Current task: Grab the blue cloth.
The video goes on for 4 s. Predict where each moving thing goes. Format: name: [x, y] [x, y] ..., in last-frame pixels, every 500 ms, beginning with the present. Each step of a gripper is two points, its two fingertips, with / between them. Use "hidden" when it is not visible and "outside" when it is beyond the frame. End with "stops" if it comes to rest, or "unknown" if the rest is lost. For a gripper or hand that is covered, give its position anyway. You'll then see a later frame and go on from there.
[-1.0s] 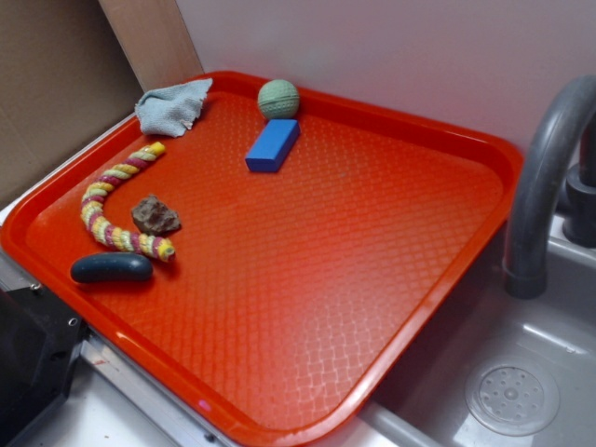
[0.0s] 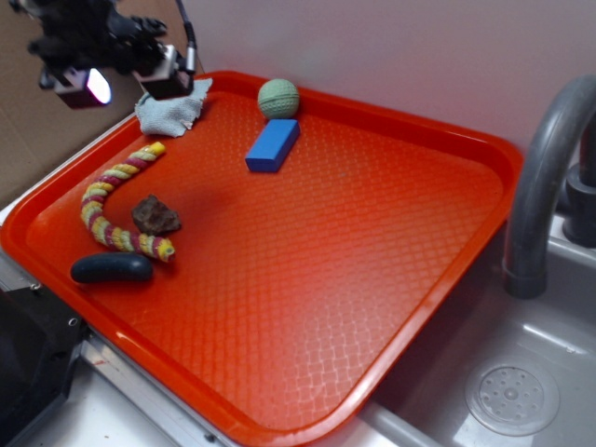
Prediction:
light blue cloth: [171, 107] [171, 107] [171, 107] [178, 102] [185, 98] [191, 91] [189, 91] [142, 120] [106, 72]
multicolored twisted rope: [121, 205] [121, 205] [121, 205] [121, 205] [121, 205] [121, 205] [121, 205] [108, 216] [97, 230]
robot's right gripper: [93, 96]/[155, 85] [108, 128]/[168, 115] [109, 128]/[169, 115] [123, 127]/[177, 118] [138, 121]/[190, 114] [155, 116]/[189, 112] [158, 119]/[178, 116] [128, 147]/[145, 143] [65, 84]/[85, 79]

